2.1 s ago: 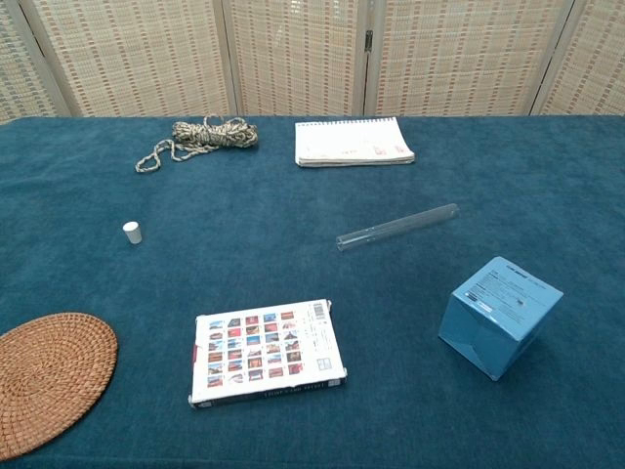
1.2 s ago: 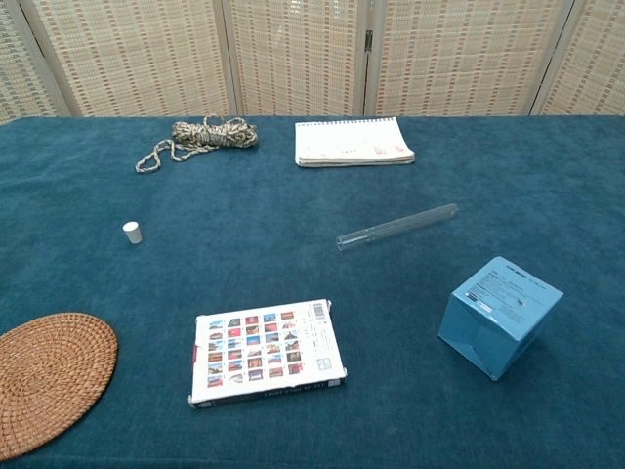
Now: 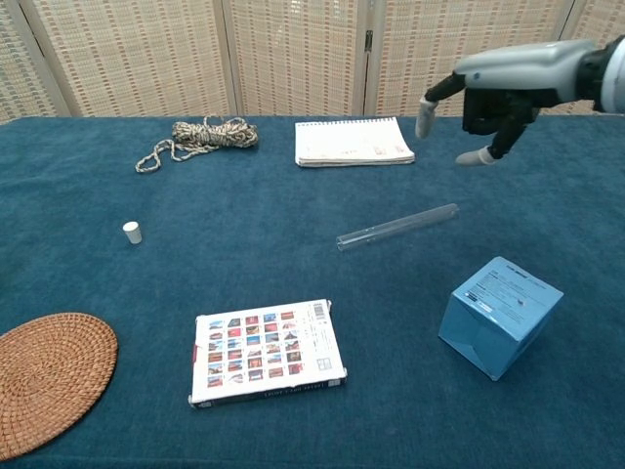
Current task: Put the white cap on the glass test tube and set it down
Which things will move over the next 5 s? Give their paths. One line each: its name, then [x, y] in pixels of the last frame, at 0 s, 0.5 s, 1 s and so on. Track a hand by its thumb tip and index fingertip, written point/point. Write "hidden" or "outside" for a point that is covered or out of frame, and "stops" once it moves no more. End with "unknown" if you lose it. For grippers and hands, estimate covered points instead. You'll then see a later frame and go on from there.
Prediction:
glass test tube: [397, 226] [397, 226] [397, 226] [397, 226] [399, 227] [399, 227] [402, 213] [417, 153] [506, 92] [557, 103] [547, 118]
left robot hand: outside outside outside outside outside outside outside [0, 112]/[14, 81] [106, 131]/[141, 102] [144, 196]/[174, 177] [138, 223]/[162, 208]
right robot hand: [458, 161]/[421, 136] [406, 203]/[383, 190] [394, 225]/[375, 213] [393, 234]/[375, 224] [393, 236]/[378, 227] [393, 235]/[381, 227] [396, 222]/[386, 214] [415, 159]/[406, 149] [507, 99]/[496, 85] [557, 110]/[547, 95] [549, 125]/[538, 111]

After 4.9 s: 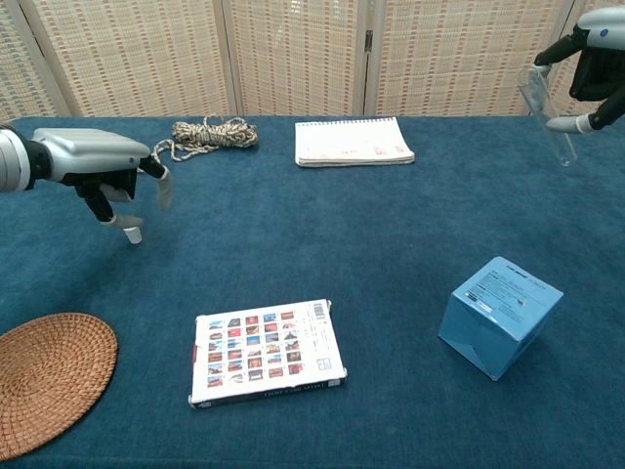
glass test tube: [547, 116] [548, 123] [549, 123] [550, 124] [552, 126] [553, 127] [527, 122] [447, 112] [354, 116] [305, 118] [293, 116]
white cap: [133, 233] [133, 233] [133, 233] [133, 233] [132, 233] [133, 225] [141, 176] [161, 89] [196, 32] [228, 13] [248, 14]
left robot hand: [140, 222]/[165, 205] [131, 229]/[149, 217] [127, 232]/[142, 220] [129, 234]/[143, 223] [129, 234]/[140, 224] [130, 227]/[140, 217] [137, 176]/[146, 165] [154, 88]/[165, 75] [187, 30]/[199, 17] [218, 10]/[231, 0] [240, 12]/[253, 2]
right robot hand: [549, 124]/[538, 109] [550, 131]/[539, 116] [551, 131]/[540, 116] [552, 131]/[542, 116] [553, 132]/[544, 117] [555, 133]/[545, 118] [528, 129]/[517, 114] [447, 115]/[440, 102] [354, 122]/[348, 109] [304, 123]/[298, 112] [290, 119]/[286, 111]

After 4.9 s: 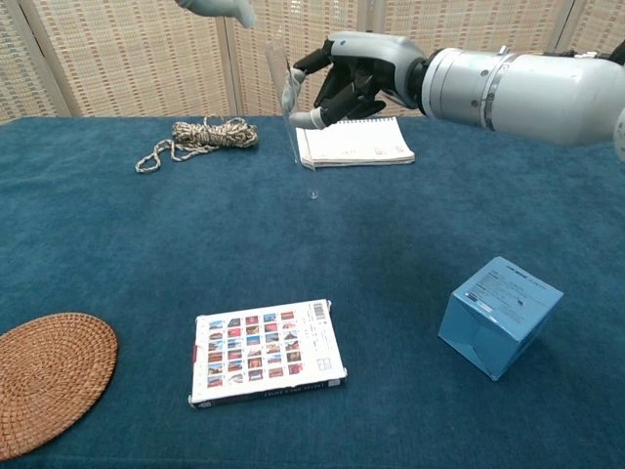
glass test tube: [294, 116] [291, 117] [291, 117] [294, 118] [293, 120] [295, 124] [318, 135] [373, 161] [367, 200] [355, 210] [355, 214]
white cap: [245, 12] [260, 23] [265, 32] [265, 37] [267, 47] [268, 56] [283, 70] [323, 118] [308, 181] [290, 217] [284, 236]
left robot hand: [237, 9]/[250, 0] [252, 24]/[267, 10] [258, 32]/[272, 19] [258, 38]/[272, 24] [262, 48]/[278, 36] [263, 57]/[279, 46] [244, 61]/[297, 1] [177, 67]/[224, 0] [149, 82]/[200, 4] [144, 95]/[197, 14] [144, 92]/[194, 10]
right robot hand: [291, 119]/[286, 110] [288, 120]/[284, 111] [288, 120]/[284, 111] [292, 122]/[287, 113] [291, 124]/[287, 115] [292, 127]/[287, 118] [313, 135]/[307, 125] [370, 160]/[360, 152] [360, 201]/[351, 194] [343, 217]/[337, 209] [339, 224]/[332, 208]

